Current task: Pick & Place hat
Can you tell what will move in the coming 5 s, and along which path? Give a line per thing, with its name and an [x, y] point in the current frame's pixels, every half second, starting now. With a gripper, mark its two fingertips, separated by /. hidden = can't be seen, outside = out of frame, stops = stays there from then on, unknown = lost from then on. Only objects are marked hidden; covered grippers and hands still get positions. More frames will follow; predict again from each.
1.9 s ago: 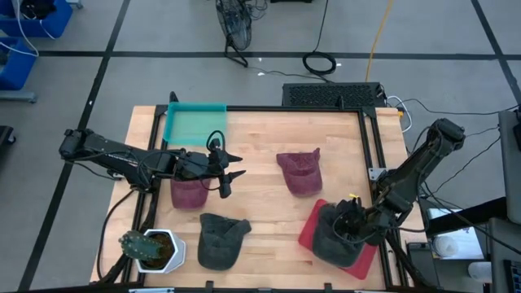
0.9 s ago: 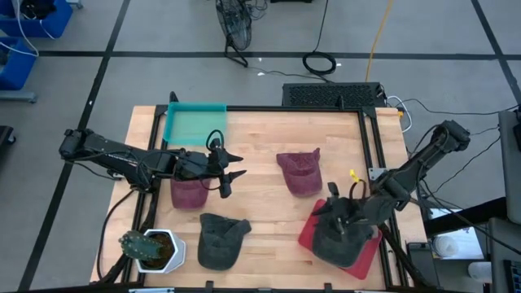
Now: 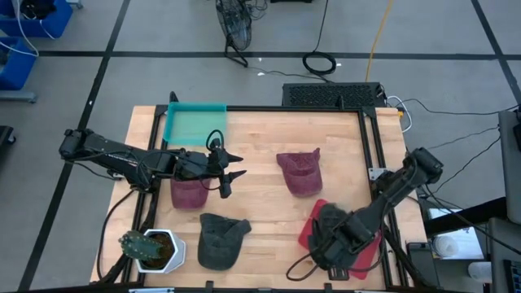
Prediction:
dark grey cap: [340, 236] [344, 236] [347, 237] [349, 243] [350, 249] [351, 250] [349, 245] [348, 234] [348, 229] stops
red tray: [339, 239] [342, 239] [343, 239] [344, 245] [345, 251] [345, 252] [344, 248] [345, 236] [345, 231] stops
robot's right gripper: [328, 259]/[327, 253] [337, 257]/[337, 251] [339, 260]/[339, 255] [348, 238]/[349, 235] [357, 247]/[358, 246] [358, 241]/[358, 240] [356, 232]/[357, 231] [355, 228]/[355, 227] [355, 228]/[356, 227] [351, 225]/[351, 224] [351, 241]/[352, 240]

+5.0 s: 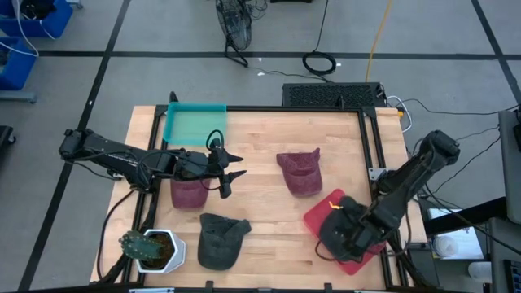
robot's left gripper: [244, 159]/[247, 171] [245, 159]/[247, 171] [245, 160]/[247, 171] [245, 160]/[247, 171] [245, 160]/[247, 171] [245, 160]/[247, 171] [244, 160]/[247, 171] [242, 179]/[242, 191] [234, 208]/[233, 220] [227, 234]/[225, 246] [220, 233]/[218, 252]
robot's right gripper: [351, 241]/[352, 240] [348, 240]/[348, 239] [352, 242]/[352, 241] [343, 235]/[344, 234] [329, 237]/[329, 236] [310, 207]/[310, 206] [309, 194]/[309, 193] [294, 186]/[294, 184] [297, 195]/[297, 190] [303, 187]/[303, 180] [306, 186]/[306, 180]

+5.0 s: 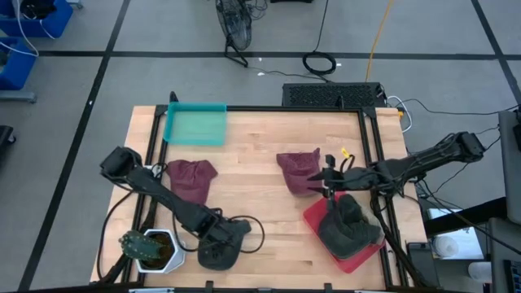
dark grey cap: [222, 240] [222, 240] [234, 233] [286, 208] [324, 203] [335, 207] [335, 212] [335, 217] [330, 212] [333, 212] [336, 213]
robot's left gripper: [220, 233]/[218, 252] [221, 237]/[219, 247] [227, 238]/[227, 239] [277, 216]/[277, 216] [311, 210]/[310, 210] [322, 214]/[322, 214] [324, 219]/[323, 220] [322, 224]/[322, 224] [322, 222]/[321, 224] [323, 218]/[321, 223] [311, 187]/[309, 194]
robot's right gripper: [306, 186]/[306, 180] [308, 186]/[308, 180] [312, 184]/[312, 177] [323, 168]/[324, 162] [325, 171]/[326, 165] [327, 171]/[329, 165] [328, 168]/[330, 163] [328, 167]/[330, 161] [328, 166]/[330, 161] [325, 168]/[327, 163] [320, 177]/[320, 169]

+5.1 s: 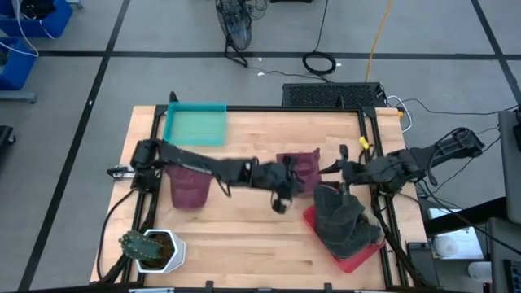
dark grey cap: [348, 227] [348, 227] [348, 227] [349, 227] [351, 225] [354, 225] [354, 225] [354, 225] [355, 224] [358, 223] [360, 222]
red tray: [344, 231] [344, 231] [344, 231] [345, 231] [347, 229] [349, 228] [349, 228] [349, 228] [351, 227] [353, 225] [355, 224]
dark grey cap: [337, 213] [337, 213] [337, 214] [339, 215] [345, 213] [349, 213] [348, 214] [347, 215] [349, 217] [353, 218] [357, 220]
robot's left gripper: [306, 181]/[304, 188] [279, 153]/[280, 160] [266, 153]/[266, 160] [266, 151]/[266, 158] [265, 147]/[265, 155] [263, 130]/[264, 137] [262, 123]/[263, 130] stops
robot's right gripper: [317, 181]/[317, 173] [313, 203]/[313, 195] [322, 224]/[322, 217] [326, 225]/[328, 218] [337, 218]/[339, 212] [341, 215]/[343, 211] [333, 211]/[335, 207] [333, 216]/[339, 207] [342, 217]/[346, 211] [349, 211]/[350, 210] [346, 213]/[347, 213]

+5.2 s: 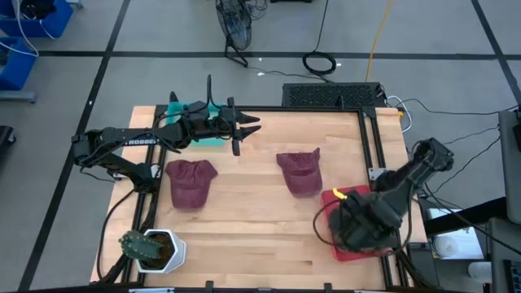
dark grey cap: [361, 221] [361, 222] [358, 227] [350, 238] [348, 244] [350, 242] [352, 230] [356, 223] stops
red tray: [356, 223] [356, 222] [353, 227] [346, 241] [344, 247] [346, 244] [348, 233] [351, 226] stops
dark grey cap: [358, 221] [358, 222] [355, 227] [347, 237] [345, 242] [347, 240] [350, 228] [354, 222] stops
robot's right gripper: [353, 220]/[353, 220] [354, 219]/[355, 219] [348, 229]/[349, 229] [342, 239]/[345, 237] [336, 248]/[341, 245] [347, 238]/[351, 233] [348, 231]/[351, 226] [346, 227]/[350, 222] [347, 235]/[351, 231] [351, 230]/[355, 226] [323, 211]/[328, 207]

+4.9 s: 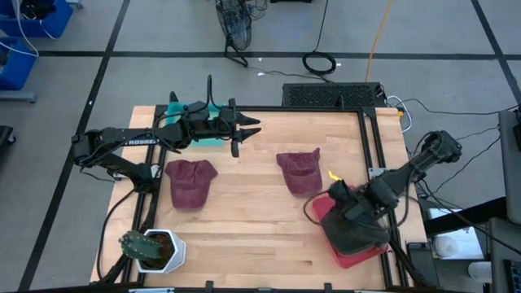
dark grey cap: [355, 225] [355, 225] [352, 225] [348, 225] [348, 226] [346, 231] [351, 246] [355, 255] stops
red tray: [350, 227] [350, 227] [347, 228] [344, 229] [344, 229] [342, 233] [345, 247] [349, 256] stops
dark grey cap: [353, 223] [352, 223] [349, 222] [344, 222] [343, 223] [342, 230] [349, 245] [356, 254] stops
robot's right gripper: [333, 216]/[338, 211] [315, 208]/[319, 204] [307, 212]/[311, 208] [301, 213]/[305, 209] [299, 216]/[302, 211] [298, 237]/[300, 232] [306, 268]/[308, 262] [314, 282]/[317, 277] [317, 287]/[320, 282] outside/[319, 289] [300, 240]/[302, 235]

